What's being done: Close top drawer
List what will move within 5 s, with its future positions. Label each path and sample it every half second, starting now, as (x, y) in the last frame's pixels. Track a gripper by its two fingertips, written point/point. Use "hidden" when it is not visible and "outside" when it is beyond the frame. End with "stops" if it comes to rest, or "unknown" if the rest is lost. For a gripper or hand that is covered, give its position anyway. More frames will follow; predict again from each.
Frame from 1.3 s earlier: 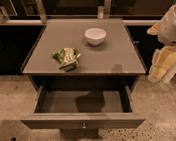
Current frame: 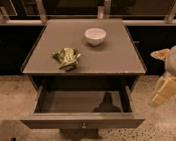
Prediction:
gray wooden drawer with knob: (84, 101) (84, 101) (84, 101) (84, 101) (84, 101) (84, 101) (84, 101) (84, 100) (84, 97) (84, 96) (84, 94)
robot gripper with yellow fingers: (151, 55)/(152, 105) (146, 65)/(146, 94) (144, 74)/(144, 87) (142, 86)/(142, 89) (135, 105)/(135, 110) (125, 122)/(125, 125) (117, 127)/(117, 129) (111, 126)/(111, 128) (109, 121)/(109, 124) (110, 120)/(110, 122) (112, 118)/(112, 119)

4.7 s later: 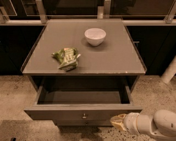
gray wooden drawer with knob: (84, 95) (84, 94) (84, 91) (84, 90) (84, 90) (84, 87) (84, 84) stops
robot gripper with yellow fingers: (111, 119)/(111, 121) (112, 117)/(112, 118) (119, 111)/(118, 113) (119, 110)/(118, 112) (119, 108)/(119, 110) (117, 104)/(117, 106) (121, 99)/(121, 101) (122, 97)/(122, 99) (121, 99)/(121, 101) (126, 99)/(121, 104) (130, 99)/(120, 107)

